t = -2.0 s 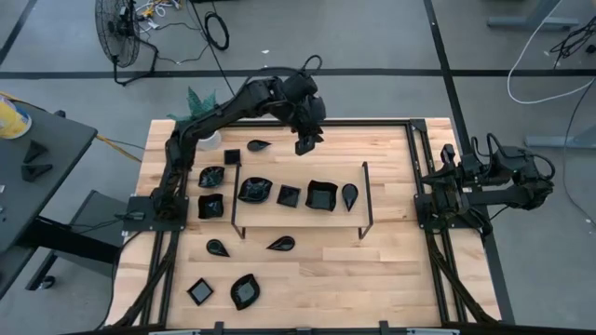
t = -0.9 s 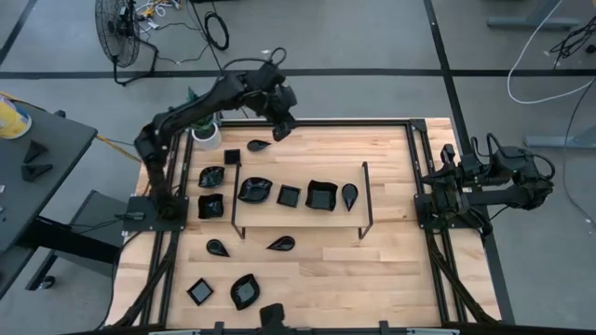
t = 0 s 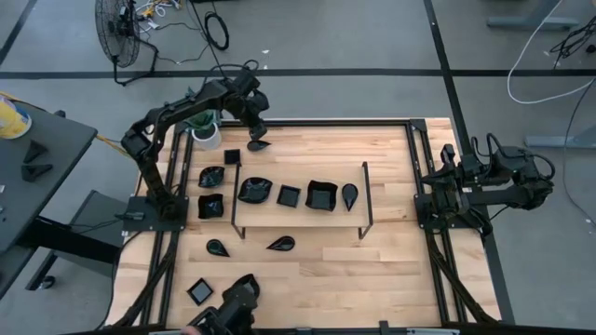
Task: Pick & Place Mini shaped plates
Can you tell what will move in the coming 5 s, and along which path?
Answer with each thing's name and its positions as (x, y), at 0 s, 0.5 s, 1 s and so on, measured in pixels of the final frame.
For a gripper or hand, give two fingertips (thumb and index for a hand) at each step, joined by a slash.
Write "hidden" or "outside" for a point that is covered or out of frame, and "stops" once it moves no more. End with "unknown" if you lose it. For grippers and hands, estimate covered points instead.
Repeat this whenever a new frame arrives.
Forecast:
black teardrop dish: (258, 145) (258, 145) (258, 145) (258, 145) (258, 145) (258, 145) (258, 146) (259, 146) (260, 146) (265, 140) (276, 124)
human hand: (197, 333)/(184, 329) (198, 330)/(185, 322) (215, 323)/(197, 308) (219, 321)/(201, 306) (220, 320)/(201, 304) (222, 320)/(204, 303) (226, 320)/(209, 303) (227, 320)/(211, 303) (226, 321)/(211, 304) (224, 324)/(209, 309) (222, 329)/(209, 317)
robot's left gripper: (266, 124)/(268, 130) (262, 123)/(265, 129) (264, 130)/(265, 136) (261, 135)/(262, 141) (262, 134)/(263, 140) (262, 138)/(262, 143) (263, 138)/(263, 144) (263, 141)/(263, 144) (263, 142)/(263, 142) (264, 138)/(264, 138) (270, 118)/(271, 118)

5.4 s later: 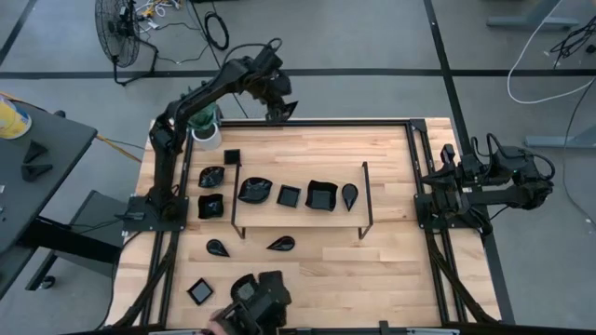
black teardrop dish: (285, 112) (305, 124) (320, 143) (338, 166) (347, 183) (350, 193) stops
human hand: (220, 333)/(209, 324) (248, 321)/(254, 307) outside outside outside outside outside outside outside outside outside
robot's left gripper: (288, 106)/(288, 107) (310, 114)/(310, 114) (324, 138)/(324, 138) (342, 164)/(342, 164) (352, 179)/(352, 179) (356, 195)/(355, 195) (358, 193)/(358, 193) (359, 189)/(358, 189) (358, 189)/(358, 190) (355, 191)/(355, 191) (354, 191)/(353, 192)

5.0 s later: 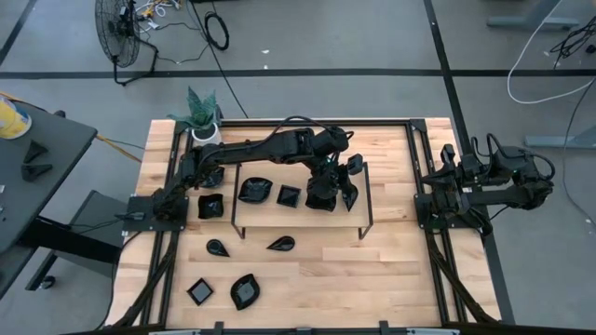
black teardrop dish: (350, 195) (350, 195) (350, 195) (350, 199) (349, 199) (354, 202) (361, 205) (367, 208) stops
robot's left gripper: (354, 191)/(353, 192) (355, 191)/(352, 192) (355, 192)/(352, 193) (356, 197)/(354, 198) (357, 197)/(353, 198) (362, 195)/(356, 197) (362, 193)/(356, 196) (362, 184)/(356, 187) (345, 163)/(345, 163) (309, 162)/(308, 163) (293, 169)/(293, 169)

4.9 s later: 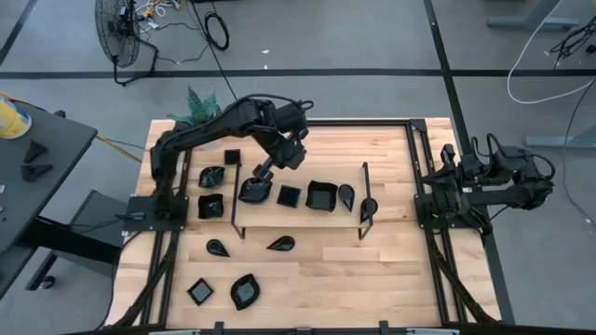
robot's left gripper: (294, 168)/(294, 168) (292, 187)/(292, 187) (288, 200)/(288, 200) (255, 213)/(255, 213) (238, 218)/(238, 218) (230, 184)/(230, 184) (215, 156)/(215, 156) (205, 153)/(206, 153) (206, 154)/(206, 155) (205, 173)/(205, 173) (205, 173)/(205, 173)
robot's right gripper: (420, 181)/(420, 181) (420, 181)/(420, 181) (420, 181)/(420, 181) (420, 181)/(420, 181) (420, 181)/(420, 181) (420, 181)/(420, 181) (420, 181)/(420, 181) (421, 179)/(421, 179) (424, 151)/(424, 151) (390, 158)/(390, 158) (390, 155)/(390, 154)

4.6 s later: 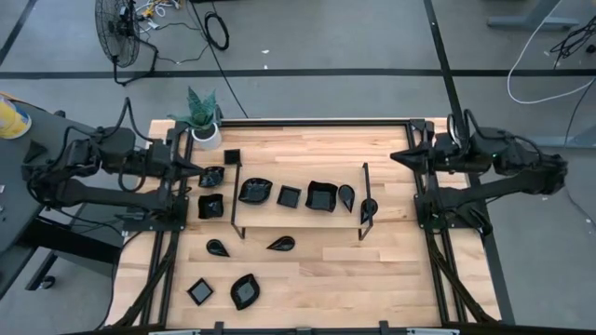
robot's right gripper: (390, 157)/(390, 156) (388, 157)/(388, 156) (375, 183)/(373, 177) (371, 199)/(365, 186) (369, 198)/(360, 187) (362, 204)/(352, 197) (369, 217)/(357, 212) (364, 219)/(355, 215) stops

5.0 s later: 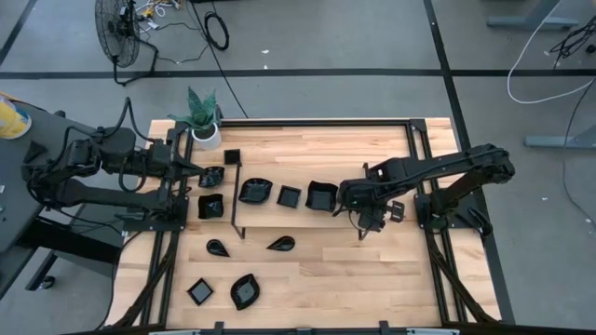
robot's right gripper: (364, 216)/(357, 214) (364, 216)/(357, 214) (361, 216)/(359, 215) (360, 215)/(360, 215) (358, 215)/(358, 215) (356, 212)/(356, 212) (356, 209)/(355, 209) (355, 203)/(355, 203) (351, 199)/(351, 199) stops

